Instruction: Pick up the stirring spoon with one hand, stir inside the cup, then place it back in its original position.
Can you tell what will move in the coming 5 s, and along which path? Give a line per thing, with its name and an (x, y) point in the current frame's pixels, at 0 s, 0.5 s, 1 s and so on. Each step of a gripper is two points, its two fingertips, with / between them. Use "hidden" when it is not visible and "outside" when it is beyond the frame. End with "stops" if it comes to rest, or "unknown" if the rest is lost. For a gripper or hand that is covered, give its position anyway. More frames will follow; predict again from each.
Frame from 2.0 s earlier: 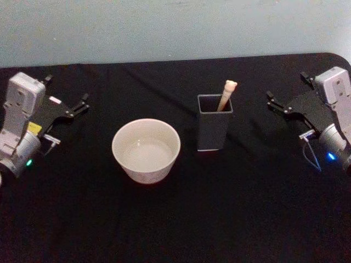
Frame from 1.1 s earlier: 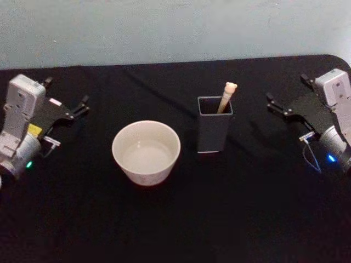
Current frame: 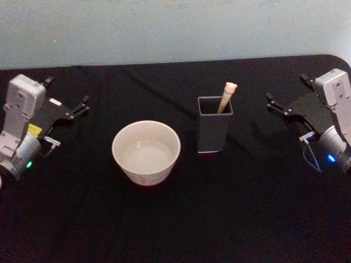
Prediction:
metal spoon with cream bear handle: (220, 109) (220, 109) (220, 109) (220, 109) (220, 109) (220, 109) (220, 109) (223, 109) (224, 110) (221, 101) (216, 85)
robot's right gripper: (270, 92)/(302, 74) (270, 105)/(302, 88) (257, 112)/(289, 98) (225, 109)/(257, 97) (218, 92)/(250, 84) (216, 94)/(248, 85) (219, 92)/(245, 85) (227, 90)/(238, 87) (230, 90)/(236, 88) (222, 84)/(228, 81) (222, 62)/(229, 59)

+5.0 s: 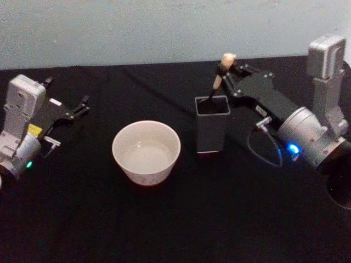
metal spoon with cream bear handle: (216, 85) (219, 61) (196, 61) (169, 82) (160, 99) (151, 115) (154, 122) (154, 130) (147, 138) (143, 126) (155, 123)
robot's right gripper: (222, 62)/(229, 59) (237, 31)/(244, 27) (202, 36)/(209, 32) (166, 72)/(172, 67) (155, 99)/(161, 94) (147, 105)/(152, 100) (152, 103)/(158, 98) (161, 114)/(166, 108) (144, 122)/(150, 117) (141, 105)/(147, 99) (159, 105)/(164, 100)

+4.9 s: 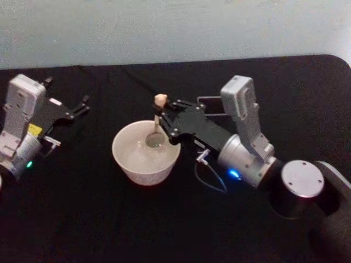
metal spoon with cream bear handle: (157, 122) (148, 127) (140, 133) (146, 131) (156, 128) (154, 136) (142, 134) (145, 126) (150, 116) (161, 93) (182, 80)
robot's right gripper: (156, 103)/(161, 97) (158, 118)/(164, 113) (140, 121)/(145, 115) (139, 104)/(145, 99) (158, 102)/(164, 97) (154, 119)/(160, 114) (138, 120)/(144, 115) (144, 104)/(150, 99) (151, 99)/(157, 95) (159, 72)/(165, 67) (201, 37)/(208, 33)

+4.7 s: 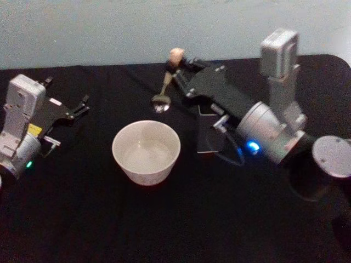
metal spoon with cream bear handle: (168, 81) (191, 80) (214, 79) (219, 91) (214, 106) (212, 113) stops
robot's right gripper: (171, 57)/(178, 52) (220, 29)/(227, 24) (232, 50)/(238, 45) (223, 72)/(229, 67) (215, 90)/(221, 85) (213, 97)/(218, 93) (211, 97)/(219, 91) (204, 102)/(225, 85) (201, 105)/(229, 83) (222, 49)/(255, 35) (243, 66)/(278, 58)

